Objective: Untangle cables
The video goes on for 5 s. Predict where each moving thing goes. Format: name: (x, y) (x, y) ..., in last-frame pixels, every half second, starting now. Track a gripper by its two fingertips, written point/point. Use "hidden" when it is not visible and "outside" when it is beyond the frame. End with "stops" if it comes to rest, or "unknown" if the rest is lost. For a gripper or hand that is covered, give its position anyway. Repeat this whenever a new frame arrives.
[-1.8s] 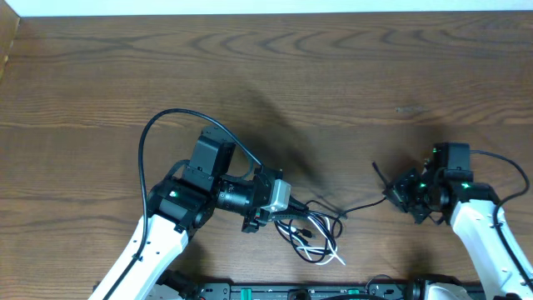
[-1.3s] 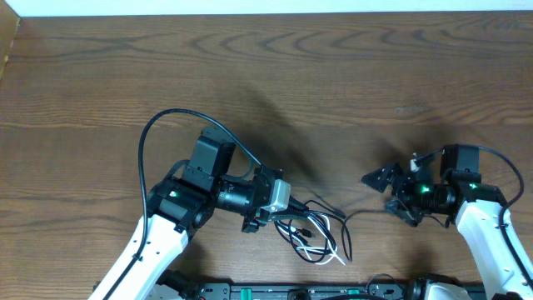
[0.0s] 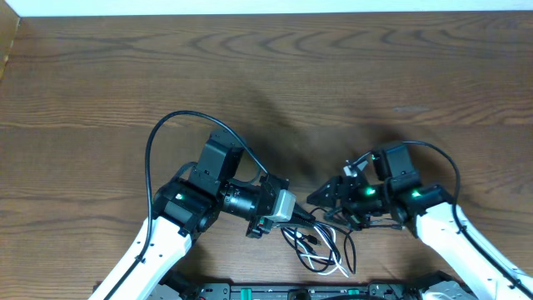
black cable: (331, 238) (331, 238) (333, 238) (335, 237) (338, 237) (338, 234) (343, 223) (349, 191) (343, 190) (343, 194) (347, 212)
white cable: (321, 252) (321, 252) (319, 253) (316, 253) (312, 251) (301, 251) (306, 241) (327, 212) (329, 217) (326, 215) (325, 227)
robot's left gripper: (314, 224)/(313, 226) (314, 224)/(313, 226) (313, 225)/(313, 227) (313, 226)/(313, 228) (312, 225)/(311, 227) (305, 227)/(305, 229) (307, 222)/(307, 224) (322, 178)/(323, 179) (327, 195)/(327, 196) (325, 193)/(325, 195) (325, 207)/(324, 209)
robot's right gripper: (308, 200)/(323, 216) (300, 203)/(312, 214) (317, 208)/(317, 208) (359, 209)/(359, 209) (390, 209)/(390, 209) (395, 198)/(395, 198) (410, 197)/(410, 198) (401, 168)/(414, 177) (376, 173)/(394, 183) (364, 175)/(381, 183) (358, 176)/(369, 183)

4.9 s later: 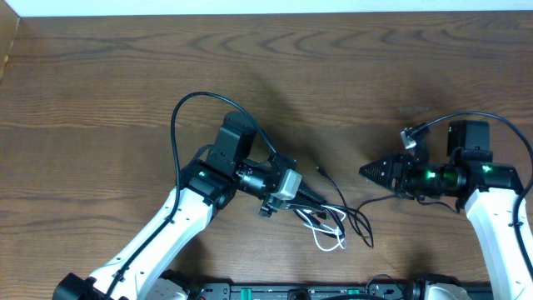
black cable: (347, 212) (344, 214) (343, 213) (342, 213) (342, 214) (342, 214) (343, 212) (341, 207) (338, 199) (339, 200) (345, 206)
white cable: (326, 227) (325, 226) (322, 224) (322, 223) (322, 223) (321, 223) (321, 224) (319, 218) (314, 207) (315, 204) (318, 208)
robot's left gripper: (325, 207)/(324, 209) (325, 207)/(324, 209) (324, 204)/(324, 206) (325, 203)/(325, 205) (326, 202)/(325, 204) (326, 202)/(325, 204) (326, 202)/(325, 204) (324, 184)/(324, 186) (304, 165)/(305, 166) (291, 169)/(292, 170) (308, 178)/(309, 180)
robot's right gripper: (362, 171)/(374, 178) (338, 209)/(349, 215) (335, 219)/(347, 234) (337, 220)/(345, 232) (335, 221)/(341, 233) (328, 223)/(329, 225) (331, 220)/(331, 220) (341, 194)/(344, 196) (335, 193)/(342, 194) (359, 190)/(373, 193) (368, 169)/(388, 171)

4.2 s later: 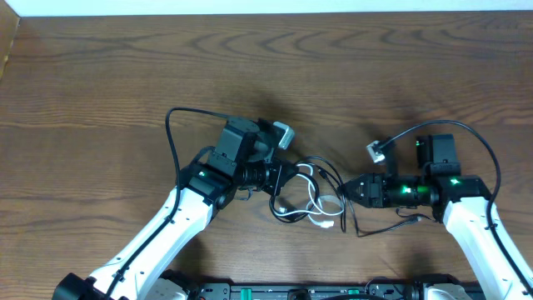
black cable: (336, 196) (341, 202) (347, 208) (350, 213) (349, 210) (346, 203) (342, 194) (343, 190) (342, 190) (341, 193) (340, 197)
white cable: (312, 203) (316, 206) (320, 209) (323, 211) (324, 209) (325, 206) (328, 201) (331, 197) (331, 199) (331, 201) (335, 205)
robot's left gripper: (296, 169)/(297, 170) (295, 168)/(296, 168) (309, 179)/(310, 181) (315, 190)/(315, 191) (324, 202)/(324, 204) (324, 202)/(324, 204) (323, 201)/(323, 203) (322, 197)/(322, 198) (322, 196)/(323, 198) (325, 197)/(325, 198) (332, 203)/(332, 205)
robot's right gripper: (340, 190)/(348, 190) (364, 191)/(379, 195) (358, 178)/(378, 177) (335, 198)/(350, 188) (330, 198)/(343, 188) (330, 181)/(339, 173) (346, 172)/(365, 169) (362, 169)/(390, 175) (353, 180)/(357, 188) (349, 183)/(350, 193) (341, 181)/(342, 190)

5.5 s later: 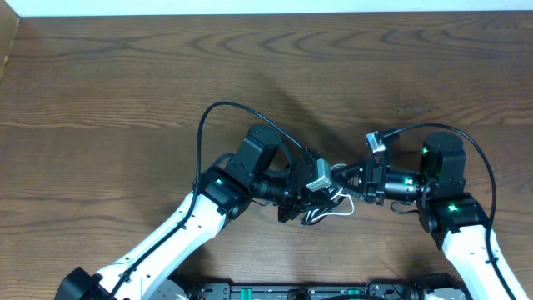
black cable: (338, 193) (340, 185) (342, 178) (343, 173) (343, 175) (345, 179) (341, 177) (336, 176) (342, 180) (344, 184) (326, 181)
white cable: (330, 199) (329, 196) (329, 192) (330, 190) (332, 193) (335, 197) (324, 194) (315, 190) (321, 196) (327, 200) (310, 186)
robot's left gripper: (335, 202)/(335, 204) (334, 202)/(334, 206) (313, 186)/(319, 212) (300, 178)/(320, 197) (309, 183)/(326, 201) (324, 200)/(335, 214) (314, 199)/(315, 200) (311, 196)/(311, 197) (310, 196)/(310, 197) (290, 250)/(289, 252) (287, 256)/(286, 258)
robot's right gripper: (328, 175)/(330, 179) (326, 177)/(326, 177) (327, 178)/(327, 178) (326, 181)/(326, 181) (326, 182)/(326, 182) (326, 182)/(326, 182) (328, 190)/(328, 190) (335, 194)/(335, 194) (363, 198)/(363, 198) (366, 199)/(366, 199) (362, 184)/(362, 184)

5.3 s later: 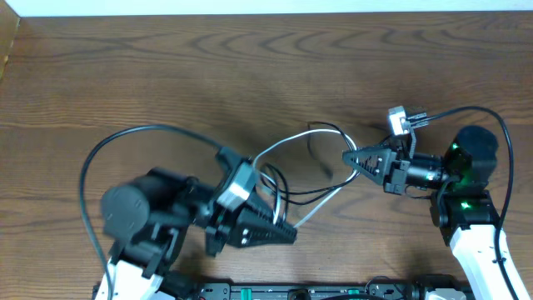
black cable: (315, 179) (328, 178) (340, 177) (351, 176) (352, 173) (353, 176) (355, 172) (355, 169) (352, 168) stops
white cable: (301, 177) (316, 190) (330, 203) (344, 214) (345, 216) (350, 217) (351, 214) (351, 213) (342, 215) (334, 217) (323, 223)
robot's left gripper: (294, 237)/(294, 239) (306, 206)/(306, 207) (312, 205)/(312, 205) (339, 220)/(339, 221) (354, 225)/(354, 226) (346, 235)/(346, 236) (340, 242)/(341, 242) (361, 240)/(361, 241) (346, 223)/(346, 223) (321, 205)/(321, 205) (322, 217)/(322, 218)
robot's right gripper: (344, 156)/(344, 156) (346, 164)/(346, 164) (350, 162)/(350, 162) (361, 164)/(361, 164) (352, 166)/(352, 166) (363, 165)/(363, 165) (387, 174)/(387, 174) (370, 178)/(370, 178) (364, 179)/(367, 181) (342, 174)/(365, 185) (330, 198)/(346, 198)

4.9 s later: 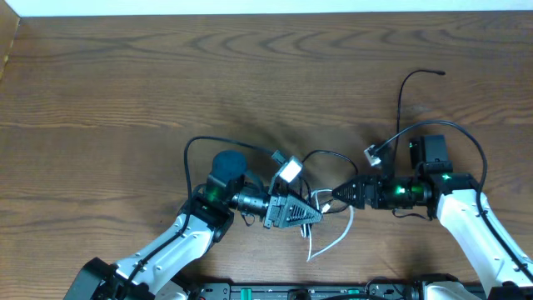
black cable: (351, 167) (350, 168) (350, 168) (351, 171) (351, 171) (343, 174) (318, 164) (293, 154) (272, 146) stops
white cable: (324, 223) (319, 223) (318, 221) (325, 212) (322, 209) (306, 197) (276, 179) (247, 161) (224, 145) stops
robot's left gripper: (321, 217)/(321, 218) (322, 218)/(322, 219) (322, 218)/(322, 219) (322, 220)/(322, 221) (320, 218)/(320, 219) (299, 185)/(299, 185) (197, 122)/(198, 122) (184, 137)/(185, 136) (215, 159)/(233, 151) (204, 180)/(231, 166) (183, 176)/(215, 162)
robot's right gripper: (334, 194)/(351, 196) (316, 200)/(332, 196) (319, 193)/(344, 192) (330, 192)/(363, 197) (324, 191)/(357, 196) (339, 182)/(375, 184) (347, 182)/(384, 186) stops

